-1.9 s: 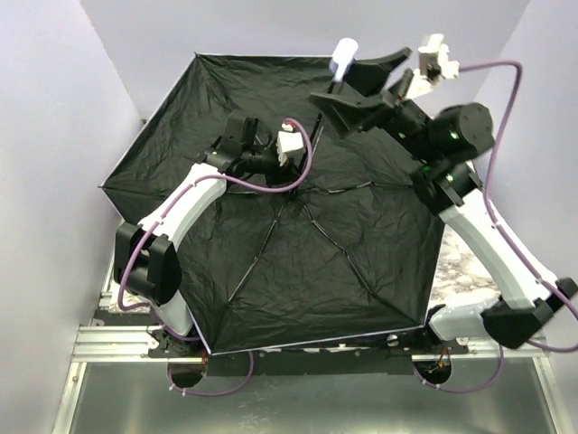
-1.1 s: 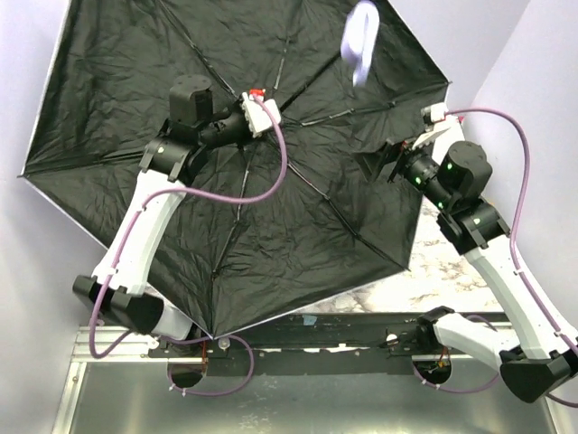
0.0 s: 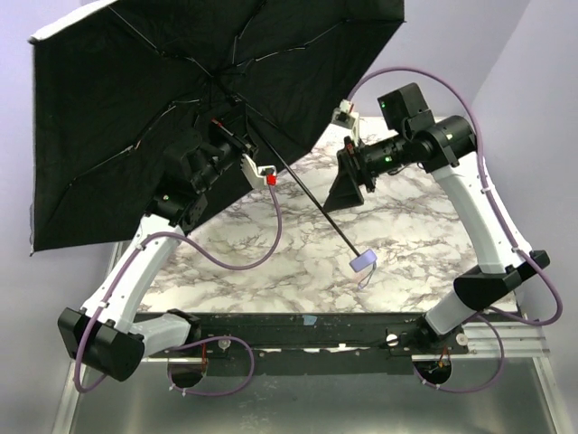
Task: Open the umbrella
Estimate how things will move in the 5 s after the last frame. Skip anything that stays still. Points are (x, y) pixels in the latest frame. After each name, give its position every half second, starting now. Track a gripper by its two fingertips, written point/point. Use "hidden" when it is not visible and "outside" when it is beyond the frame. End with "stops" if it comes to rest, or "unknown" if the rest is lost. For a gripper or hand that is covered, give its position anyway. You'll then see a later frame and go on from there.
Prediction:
lavender umbrella with black lining: (199, 99) (201, 99) (203, 95) (204, 92) (204, 94) (208, 109) (208, 114) (204, 114) (207, 117) (205, 115) (208, 109)
robot's left gripper: (244, 105)/(244, 106) (243, 96)/(242, 97) (242, 88)/(242, 90) (247, 84)/(245, 88) (248, 87)/(246, 92) (254, 108)/(250, 115) (244, 104)/(243, 109) (233, 93)/(232, 102) (252, 123)/(251, 135) (240, 112)/(241, 119) (242, 99)/(243, 104)
robot's right gripper: (323, 207)/(329, 194) (331, 232)/(334, 227) (334, 239)/(334, 239) (334, 237)/(334, 237) (335, 239)/(335, 238) (337, 242)/(337, 242) (340, 246)/(340, 246) (338, 242)/(338, 242) (336, 244)/(336, 244) (336, 244)/(336, 244) (338, 237)/(338, 237)

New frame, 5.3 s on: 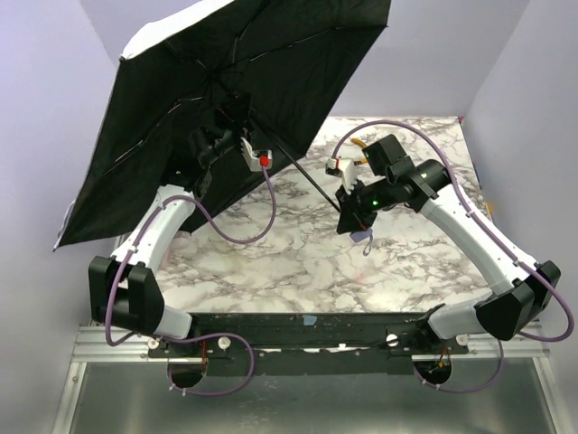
lavender umbrella with black lining: (213, 102) (226, 87) (233, 78) (237, 74) (230, 82) (227, 93) (226, 100) (221, 105) (201, 103) (222, 81) (283, 51)
robot's left gripper: (245, 94)/(245, 98) (247, 74)/(247, 77) (245, 63)/(245, 66) (251, 54)/(251, 57) (237, 63)/(237, 66) (241, 83)/(241, 85) (246, 89)/(246, 91) (243, 95)/(241, 100) (242, 109)/(239, 128) (232, 122)/(237, 145) (218, 126)/(234, 158)
robot's right gripper: (340, 232)/(340, 232) (338, 220)/(338, 220) (336, 214)/(336, 214) (337, 209)/(337, 208) (331, 213)/(331, 213) (315, 223)/(325, 204) (304, 212)/(314, 199) (299, 210)/(299, 210) (281, 185)/(281, 185) (280, 172)/(280, 172) (303, 156)/(304, 156)

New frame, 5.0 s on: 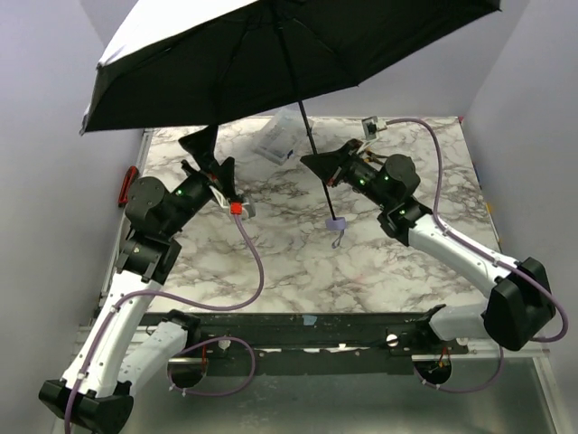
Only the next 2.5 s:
lavender umbrella with black lining: (283, 52) (303, 54) (313, 98) (313, 145) stops
robot's left gripper: (218, 126)/(234, 157) (198, 157)/(223, 189) (200, 204)/(219, 236) (194, 232)/(210, 264) (164, 254)/(189, 280) (131, 255)/(166, 267)
robot's right gripper: (303, 156)/(304, 156) (297, 155)/(297, 155) (303, 186)/(312, 185) (310, 207)/(329, 194) (344, 230)/(367, 205) (383, 240)/(412, 215)

